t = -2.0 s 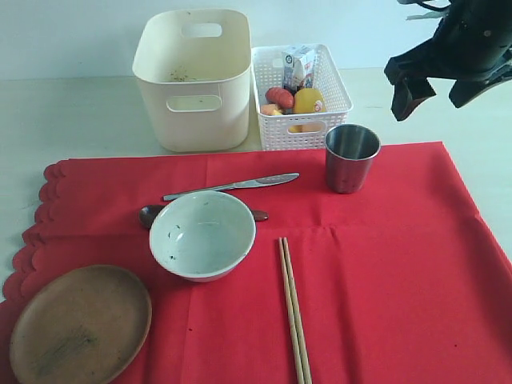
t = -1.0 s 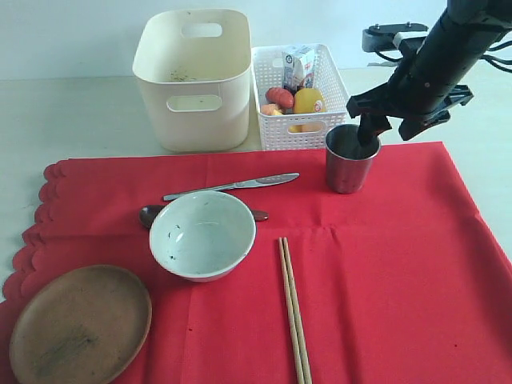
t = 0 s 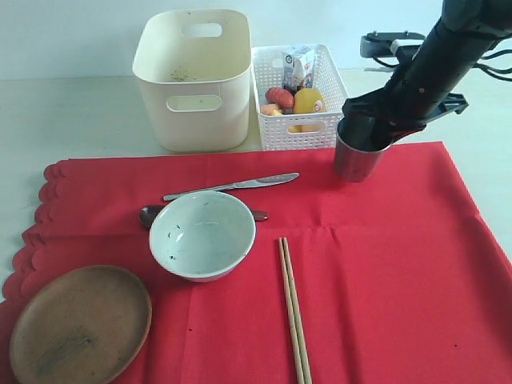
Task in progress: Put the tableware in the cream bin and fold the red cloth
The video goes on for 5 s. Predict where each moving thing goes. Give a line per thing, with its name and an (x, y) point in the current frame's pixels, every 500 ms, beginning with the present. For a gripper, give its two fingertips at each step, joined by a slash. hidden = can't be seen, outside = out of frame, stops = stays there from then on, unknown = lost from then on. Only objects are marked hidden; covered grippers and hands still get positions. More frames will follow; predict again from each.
stainless steel cup: (360, 148) (358, 74) (313, 39) (239, 28) (213, 45) (216, 69) (217, 98) stops
right gripper: (374, 146)/(382, 146) (378, 77)/(387, 76) (331, 43)/(340, 42) (250, 32)/(259, 31) (219, 51)/(228, 50) (219, 77)/(228, 75) (218, 73)/(234, 70) (229, 16)/(243, 11) (264, 19)/(284, 14) (315, 30)/(328, 26) (360, 52)/(367, 50)

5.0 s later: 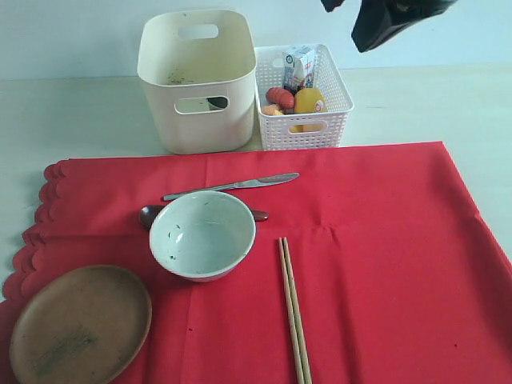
pair of wooden chopsticks: (294, 315) (294, 315) (294, 315) (294, 315) (294, 315) (294, 315) (294, 315) (295, 315) (295, 315) (299, 316) (308, 313)
right gripper: (360, 52)/(367, 50) (393, 132)/(398, 130) (346, 102)/(354, 99) (332, 174)/(343, 170) (318, 247)/(332, 241) (303, 308)/(320, 300) (288, 322)/(310, 313) (285, 331)/(307, 323) (286, 335)/(309, 327) (293, 334)/(310, 328) (304, 324)/(314, 320)

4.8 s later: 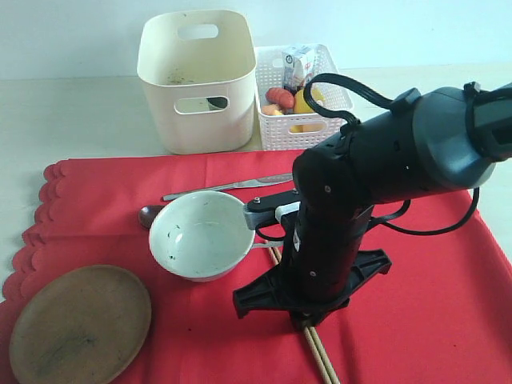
pair of wooden chopsticks: (304, 317) (315, 306) (318, 231) (252, 114) (195, 25) (168, 47) (167, 62) (181, 81) (190, 90) stops
right gripper: (301, 330)/(310, 326) (309, 315)/(320, 311) (305, 230)/(318, 226) outside outside (152, 34)/(160, 31) (159, 57)/(168, 55) (161, 74)/(177, 71) outside outside outside

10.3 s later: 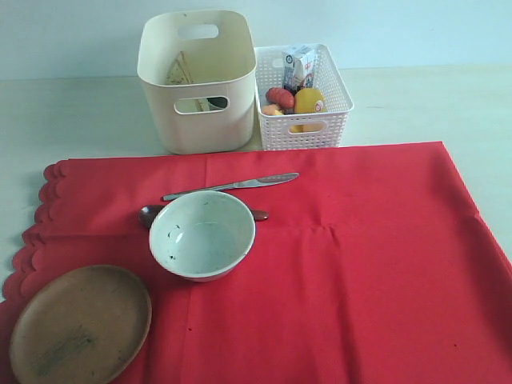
white ceramic bowl: (202, 235) (202, 235) (202, 235) (202, 235) (202, 235) (202, 235) (202, 235) (202, 235) (187, 176) (162, 78) (155, 16)
left gripper: outside outside outside outside outside (55, 174)/(40, 183) (105, 205)/(85, 215) (155, 236)/(129, 247) (161, 190)/(139, 199) (137, 93)/(124, 99) (134, 28)/(126, 33)

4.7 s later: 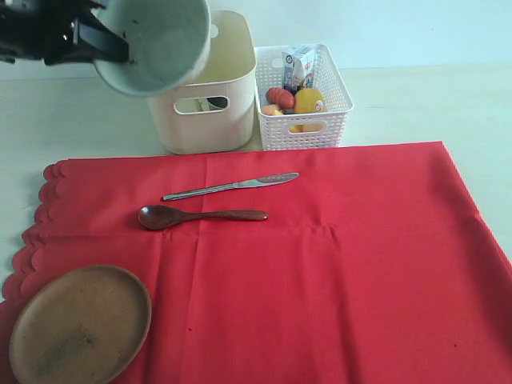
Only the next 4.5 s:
white ceramic bowl: (152, 38) (158, 2) (193, 45) (207, 77) (213, 76) stops
left gripper: (128, 54)/(118, 59) (138, 11)/(130, 15) (170, 49)/(155, 55) (167, 35)/(150, 43) (135, 9)/(116, 13) (105, 38)/(81, 43) (69, 130)/(43, 136) (44, 253)/(13, 261) (34, 327)/(4, 334) (33, 330)/(4, 342)

